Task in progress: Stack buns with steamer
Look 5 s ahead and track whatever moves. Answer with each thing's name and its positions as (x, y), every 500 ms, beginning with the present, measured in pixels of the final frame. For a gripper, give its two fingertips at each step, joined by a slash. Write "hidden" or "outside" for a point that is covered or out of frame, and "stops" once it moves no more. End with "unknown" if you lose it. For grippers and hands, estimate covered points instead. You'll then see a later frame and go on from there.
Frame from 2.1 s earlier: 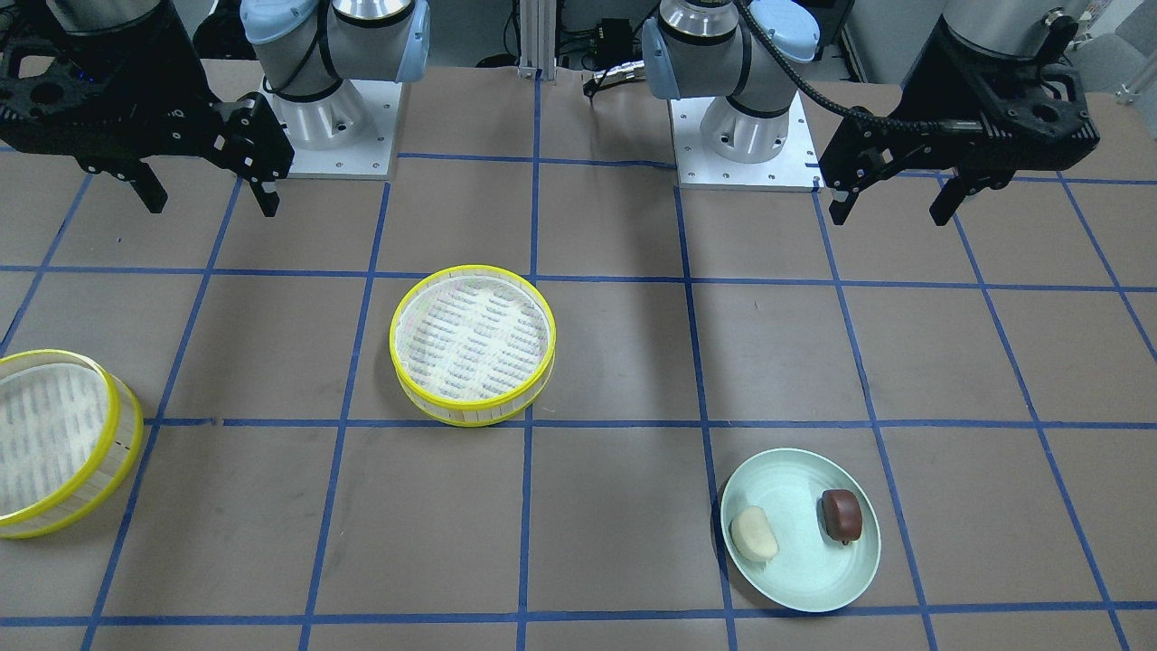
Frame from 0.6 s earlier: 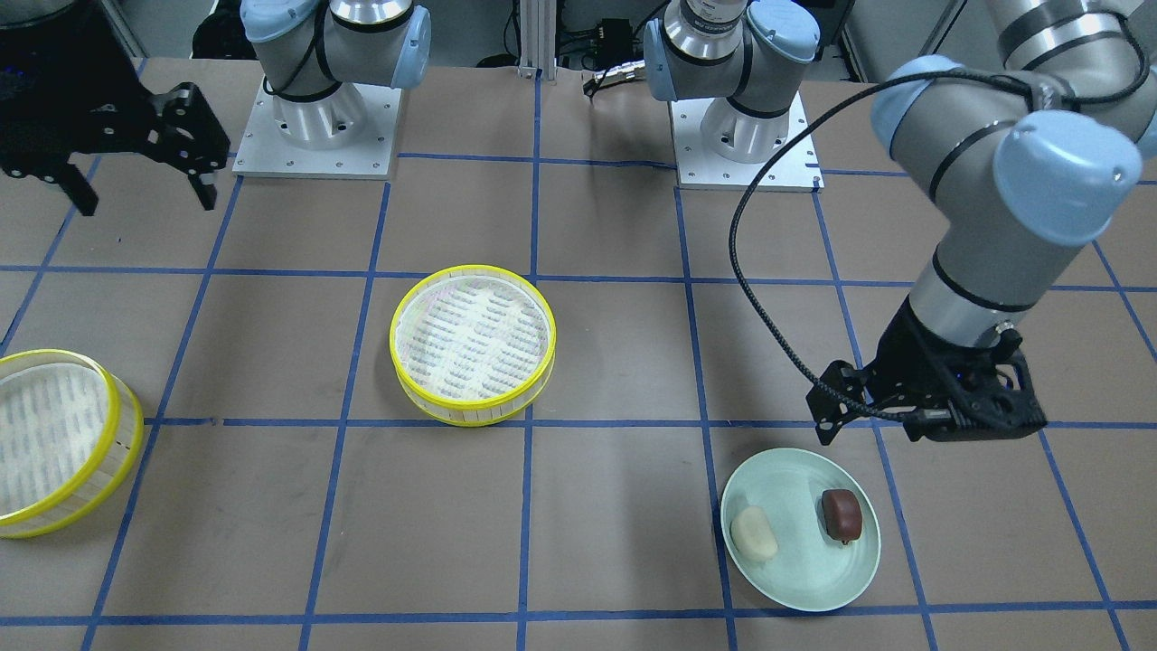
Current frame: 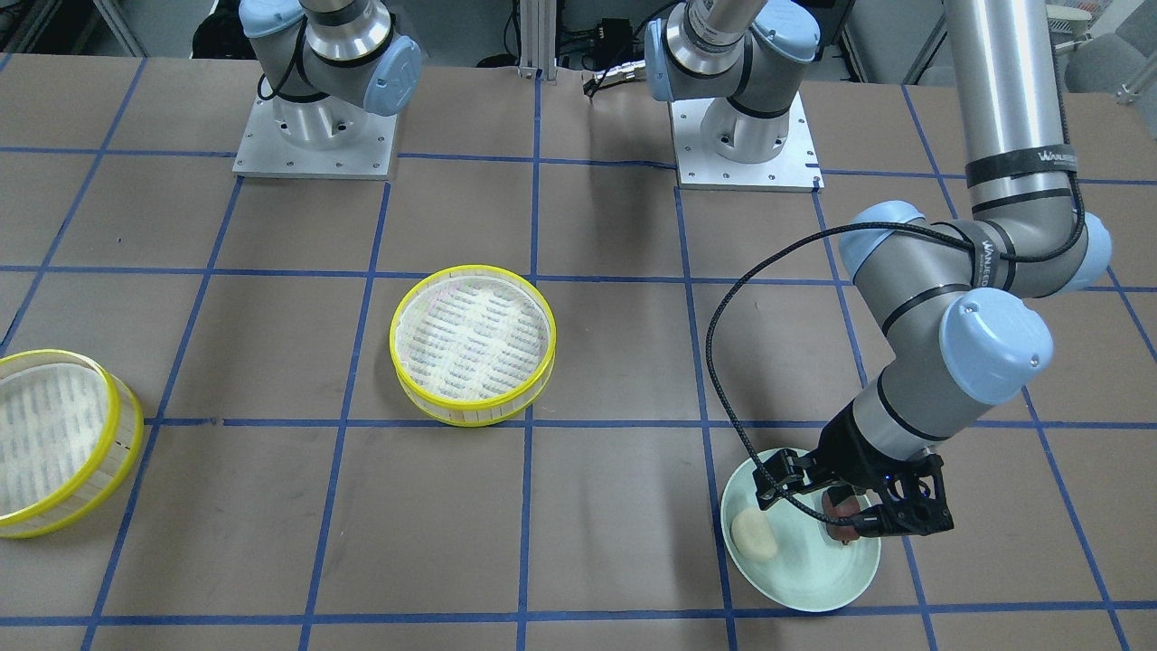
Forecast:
white bun: (754, 532) (754, 532) (754, 532) (746, 528) (731, 522) (631, 444) (517, 355) (511, 347) stops
yellow-rimmed steamer tray: (49, 443) (49, 443) (49, 443) (45, 436) (39, 423) (62, 345) (90, 256) (124, 248) (176, 254) (276, 282) (375, 311)
robot's left gripper: (827, 499)/(762, 503) (794, 511)/(744, 518) (771, 521)/(751, 524) (771, 529)/(768, 529) (751, 512)/(749, 512) (572, 417)/(570, 417) (507, 334)/(505, 334) (514, 316)/(499, 316) (587, 343)/(520, 343) (783, 420)/(707, 416) (873, 485)/(794, 477)
robot's right gripper: outside outside outside outside outside outside outside (17, 232)/(8, 232) (46, 236)/(37, 235) (82, 255)/(73, 254) (267, 307)/(260, 307)

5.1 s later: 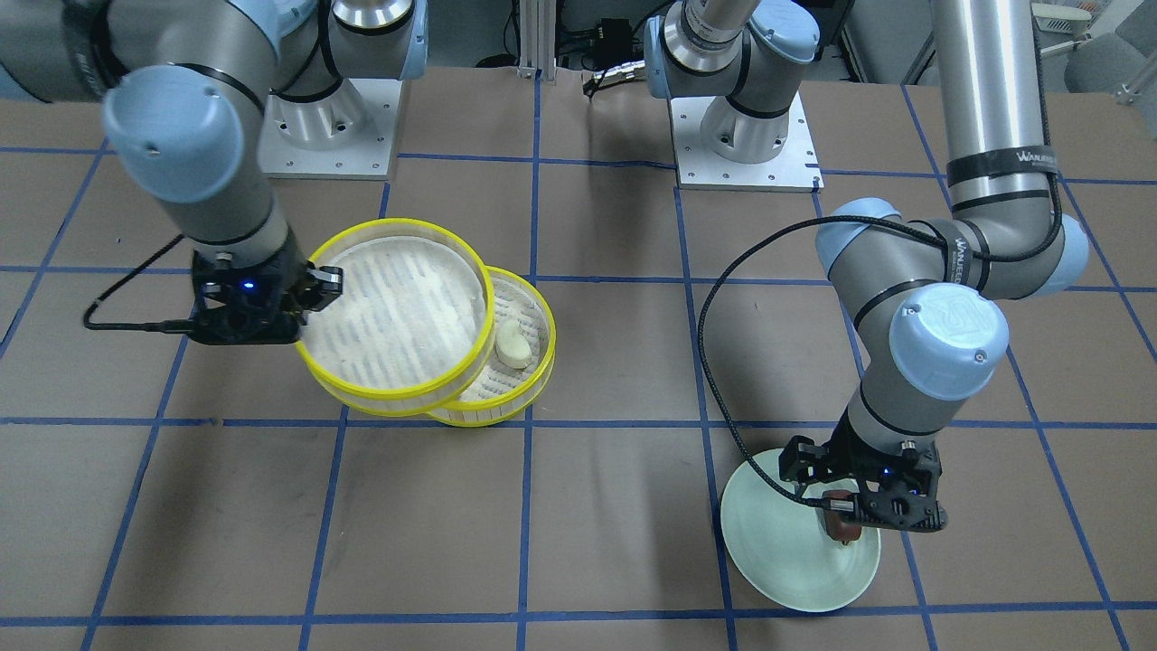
brown bun: (841, 515) (838, 518) (836, 521) (846, 524) (786, 473) (724, 420) (638, 374) (555, 331) (505, 320) (468, 327) (432, 335)
yellow-rimmed steamer tray: (396, 316) (436, 319) (474, 321) (472, 311) (470, 315) stops
robot's left gripper: (875, 496)/(798, 489) (869, 520)/(802, 509) (845, 520)/(812, 514) (845, 524)/(831, 521) (795, 491)/(782, 491) (714, 414)/(705, 415) (631, 358)/(622, 360) (547, 324)/(538, 326) (523, 294)/(483, 304) (531, 279)/(464, 295) (617, 312)/(541, 315)
robot's right gripper: (303, 313)/(296, 314) (380, 327)/(373, 327) (386, 331)/(380, 332) (389, 329)/(383, 330) (388, 335)/(382, 337) (387, 334)/(378, 336) (400, 333)/(352, 340) (364, 306)/(276, 313) (291, 210)/(189, 207) (298, 194)/(199, 187) (300, 189)/(201, 182)

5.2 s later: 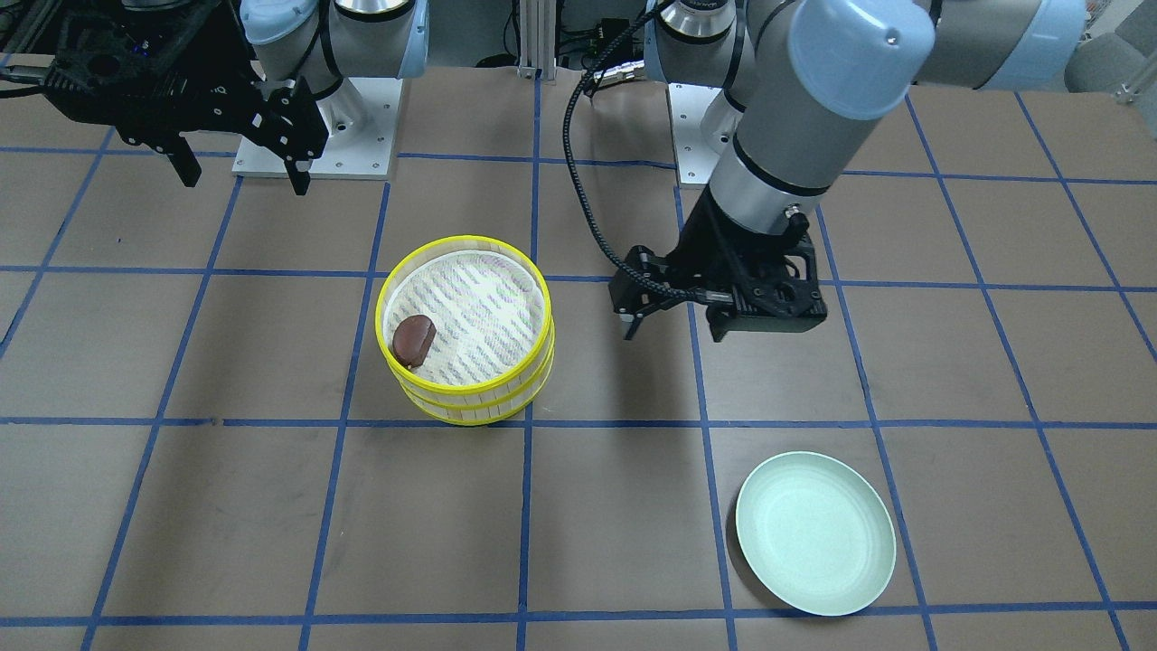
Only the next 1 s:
robot's left gripper: (709, 334)/(628, 333) (831, 306)/(746, 309) (879, 277)/(795, 285)

